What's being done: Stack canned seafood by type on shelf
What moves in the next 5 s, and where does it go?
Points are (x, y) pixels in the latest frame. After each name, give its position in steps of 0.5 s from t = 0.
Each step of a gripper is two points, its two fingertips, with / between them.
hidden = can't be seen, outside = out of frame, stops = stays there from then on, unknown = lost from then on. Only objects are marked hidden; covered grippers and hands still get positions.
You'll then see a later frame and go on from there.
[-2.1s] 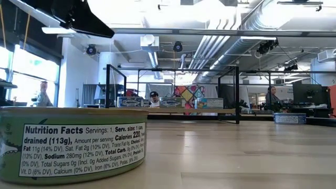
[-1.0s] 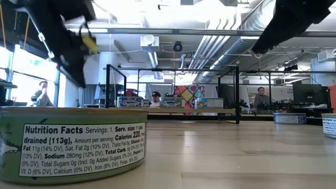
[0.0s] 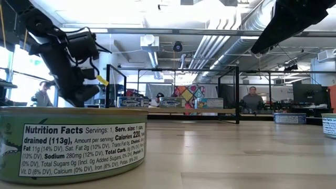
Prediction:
blue tuna can: hidden hidden hidden hidden (69, 108) (69, 108) (75, 108) (80, 108) (84, 108) (92, 93) (127, 46)
robot's left gripper: (82, 109)/(82, 109) (72, 114)/(72, 114) (87, 100)/(87, 100) (82, 112)/(82, 112) (66, 119)/(66, 119) (81, 78)/(81, 78) (74, 82)/(74, 85) (84, 94)/(79, 99) (80, 101)/(77, 103) (85, 94)/(82, 95) (118, 47)/(112, 38)
robot's right gripper: (253, 51)/(253, 51) (252, 52)/(252, 53) (250, 53)/(250, 53) (252, 52)/(252, 52) (251, 51)/(251, 51) (250, 51)/(250, 51) (249, 49)/(249, 49) (247, 47)/(247, 47) (246, 45)/(246, 45) (254, 40)/(254, 40) (227, 41)/(225, 41)

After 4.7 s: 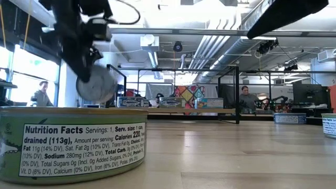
blue tuna can: (97, 84) (146, 20) (152, 17) (155, 10) (160, 9) (166, 27) (178, 18) (178, 14) (164, 28) (154, 54) (149, 77)
robot's left gripper: (91, 83)/(87, 82) (136, 32)/(134, 21) (142, 28)/(142, 15) (145, 21)/(146, 8) (152, 25)/(150, 8) outside outside outside (166, 11)/(163, 15) (154, 43)/(155, 48) (153, 72)/(154, 76)
robot's right gripper: (248, 37)/(248, 37) (207, 33)/(199, 26) (172, 20)/outside (158, 19)/(152, 1) (159, 12)/(158, 2) (165, 30)/(164, 29) (181, 9)/(182, 11) (177, 6)/(179, 7) (183, 13)/(189, 13) (202, 21)/(205, 23) (203, 36)/(206, 37)

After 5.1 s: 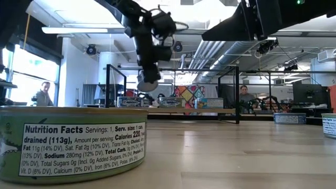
blue tuna can: (148, 81) (142, 89) (138, 95) stops
green tuna can: (334, 126) (334, 126) (334, 126) (334, 126) (334, 126) (334, 126) (334, 126) (334, 126) (334, 126) (327, 126) (293, 125)
robot's left gripper: (150, 75)/(151, 79) (143, 82)/(143, 88) (141, 85)/(142, 92) (144, 76)/(146, 83) (167, 27)/(167, 24) (139, 29)/(138, 25) (138, 43)/(141, 42) (126, 41)/(133, 39) (137, 28)/(138, 23) (124, 34)/(119, 29) (121, 30)/(116, 26)
robot's right gripper: (203, 37)/(207, 38) (203, 37)/(206, 38) (203, 36)/(206, 38) (203, 36)/(206, 38) (202, 56)/(204, 60) (183, 66)/(183, 69) (173, 59)/(177, 57) (175, 55)/(181, 56) (170, 27)/(170, 38) (310, 12)/(287, 40) outside

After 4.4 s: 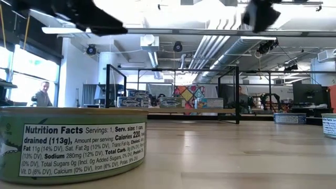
green tuna can: (334, 126) (300, 125) (266, 124) (233, 122) (204, 121) (188, 120) (165, 120) (159, 119) stops
robot's left gripper: (128, 31)/(124, 26) (121, 30)/(116, 25) (123, 35)/(121, 31) (128, 45)/(124, 42) (138, 46)/(136, 41) (139, 84)/(134, 85) (149, 113)/(148, 113) (125, 113)/(125, 113) (138, 121)/(138, 121) (121, 110)/(121, 110) (137, 97)/(131, 100)
robot's right gripper: (273, 6)/(255, 33) outside (227, 94)/(227, 94) (272, 109)/(272, 109) (176, 84)/(176, 84) (226, 109)/(226, 109) (177, 103)/(177, 103) (178, 105)/(178, 105) (175, 121)/(175, 121) (184, 111)/(184, 111) (167, 93)/(167, 93)

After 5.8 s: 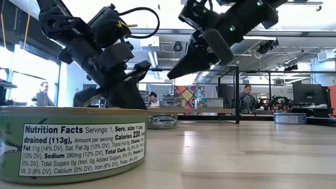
green tuna can: (159, 120) (159, 108) (156, 109) (155, 105) (159, 92) (158, 91) (155, 91) (175, 54) (178, 46) (182, 39) (175, 70)
robot's left gripper: (145, 115)/(145, 115) (150, 97)/(150, 97) (154, 90)/(154, 90) (156, 79)/(156, 79) (157, 69)/(149, 77) (160, 78)/(155, 90) (157, 84)/(155, 88) (174, 47)/(173, 50) (176, 22)/(175, 27) (166, 35)/(168, 43) (141, 19)/(144, 24)
robot's right gripper: (169, 77)/(169, 77) (174, 106)/(165, 93) (168, 117)/(163, 105) (168, 113)/(166, 106) (170, 93)/(169, 89) (169, 93)/(169, 89) (170, 78)/(169, 73) (185, 38)/(185, 34) (181, 25)/(182, 20) (185, 33)/(186, 29) (174, 68)/(175, 64)

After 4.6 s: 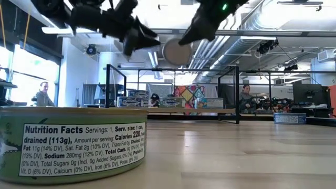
green tuna can: (177, 52) (174, 76) (173, 89) (173, 90) (173, 90) (173, 89) (173, 89) (173, 92) (173, 93) (172, 94) (172, 96)
robot's left gripper: (158, 36)/(161, 44) (135, 17)/(138, 22) (133, 26)/(136, 31) (133, 27)/(136, 32) (133, 28)/(136, 33) (133, 28)/(136, 33) (134, 27)/(137, 32) (134, 26)/(137, 31) stops
robot's right gripper: (180, 42)/(182, 39) (173, 75)/(174, 71) (173, 88)/(173, 82) (174, 91)/(175, 83) (174, 92)/(175, 86) (172, 84)/(172, 79) (173, 90)/(173, 86) (173, 93)/(173, 87) (173, 93)/(174, 86) (173, 92)/(173, 83) (168, 61)/(169, 61)

